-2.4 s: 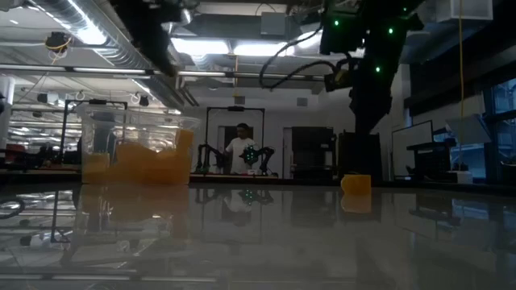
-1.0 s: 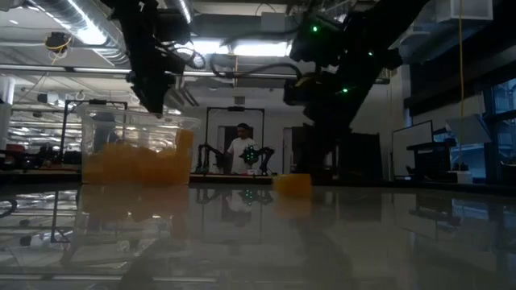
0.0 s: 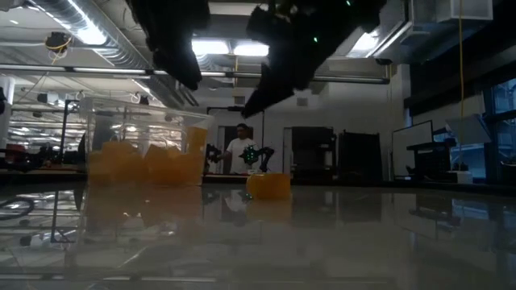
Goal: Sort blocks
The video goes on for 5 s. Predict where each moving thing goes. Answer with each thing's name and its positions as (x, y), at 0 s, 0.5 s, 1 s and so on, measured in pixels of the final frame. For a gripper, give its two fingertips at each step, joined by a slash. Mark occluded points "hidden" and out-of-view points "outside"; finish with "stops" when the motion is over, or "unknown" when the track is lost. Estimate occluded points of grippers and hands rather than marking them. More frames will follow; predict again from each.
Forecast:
orange block: (268, 186) (268, 186) (268, 186) (273, 186) (270, 185) (272, 117) (194, 59) (155, 116) (147, 149) (148, 153) (148, 153)
robot's left gripper: (196, 90)/(199, 82) (208, 117)/(212, 109) (245, 170)/(255, 169) (263, 185)/(276, 185) (281, 194)/(291, 196) (291, 135)/(296, 134) (213, 57)/(216, 57) (155, 88)/(161, 90) (157, 79)/(163, 81) (162, 60)/(165, 58) (162, 55)/(166, 52)
robot's right gripper: (243, 119)/(243, 119) (296, 79)/(296, 79) (342, 45)/(342, 45) (373, 0)/(373, 0) (410, 25)/(410, 25) (390, 24)/(390, 24) (401, 42)/(401, 42) (406, 34)/(406, 34) (408, 33)/(408, 33) (400, 26)/(400, 26) (379, 60)/(379, 60)

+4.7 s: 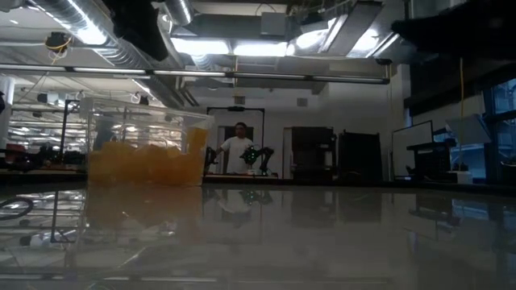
robot's left gripper: (162, 59)/(166, 56) (162, 52)/(165, 48) (162, 50)/(164, 45) (160, 79)/(161, 72) (125, 126)/(128, 128) (124, 124)/(129, 129) (124, 124)/(130, 128) (138, 76)/(139, 67) (139, 59)/(133, 48) (125, 55)/(125, 55) (113, 60)/(113, 60)
robot's right gripper: (393, 23)/(393, 23) (372, 72)/(372, 72) (390, 46)/(390, 46) (393, 92)/(393, 92) (394, 105)/(394, 105) stops

